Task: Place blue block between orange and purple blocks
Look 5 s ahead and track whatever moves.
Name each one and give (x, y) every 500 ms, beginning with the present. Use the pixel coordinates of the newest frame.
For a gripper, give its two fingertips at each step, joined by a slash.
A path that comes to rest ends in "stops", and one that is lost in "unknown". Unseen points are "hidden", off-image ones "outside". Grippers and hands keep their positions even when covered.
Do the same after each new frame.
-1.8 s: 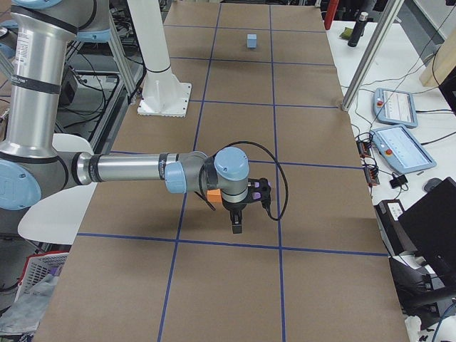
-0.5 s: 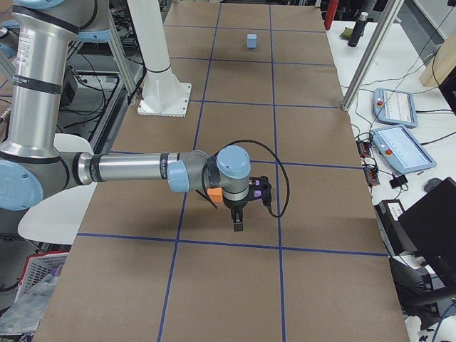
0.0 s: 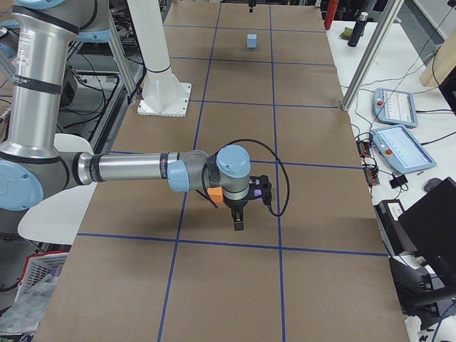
light blue block: (252, 41) (252, 41) (252, 41) (255, 42) (259, 43) (262, 47) (257, 73) (252, 93) (250, 96) (247, 98) (247, 99)
left gripper: (239, 229)/(239, 222) (239, 229)/(239, 222) (239, 229)/(239, 222) (239, 229)/(239, 222) (239, 229)/(239, 222) (239, 229)/(239, 222) (239, 229)/(239, 222) (240, 228)/(240, 220) (245, 220)/(245, 213) (250, 213)/(250, 206) (252, 181)/(252, 174)
right gripper: (251, 12)/(251, 9) (250, 26)/(250, 22) (250, 40)/(250, 36) (253, 44)/(253, 40) (257, 46)/(257, 42) (259, 52)/(259, 47) (255, 76)/(255, 71) (251, 94)/(251, 88) (254, 88)/(254, 83) (256, 82)/(256, 77) outside

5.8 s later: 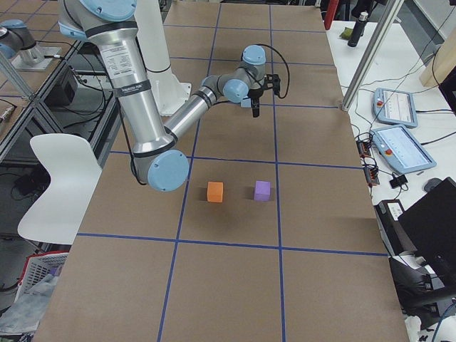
light blue block: (247, 99) (247, 99) (247, 99) (247, 99) (249, 104) (253, 115) (258, 126) (250, 155) (244, 174) (240, 186) (238, 190)
left gripper: (256, 117)/(256, 112) (252, 106)/(252, 101) (249, 101)/(249, 95) (248, 103)/(248, 97) (250, 109)/(250, 103) (255, 120)/(254, 114) (260, 131)/(259, 124) (251, 161)/(251, 153) (244, 180)/(244, 172) (239, 191)/(239, 184) (237, 196)/(237, 188)

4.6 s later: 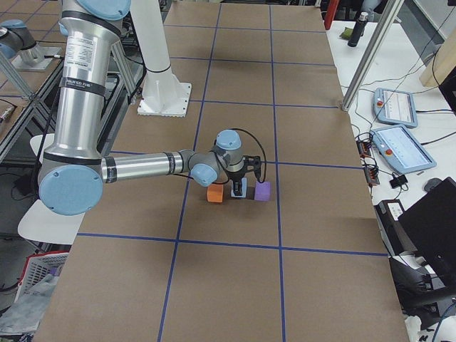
left gripper: (238, 194)/(238, 186) (236, 196)/(236, 188) (235, 199)/(235, 190) (234, 213)/(234, 204) (233, 229)/(233, 221) (231, 232)/(231, 224) stops

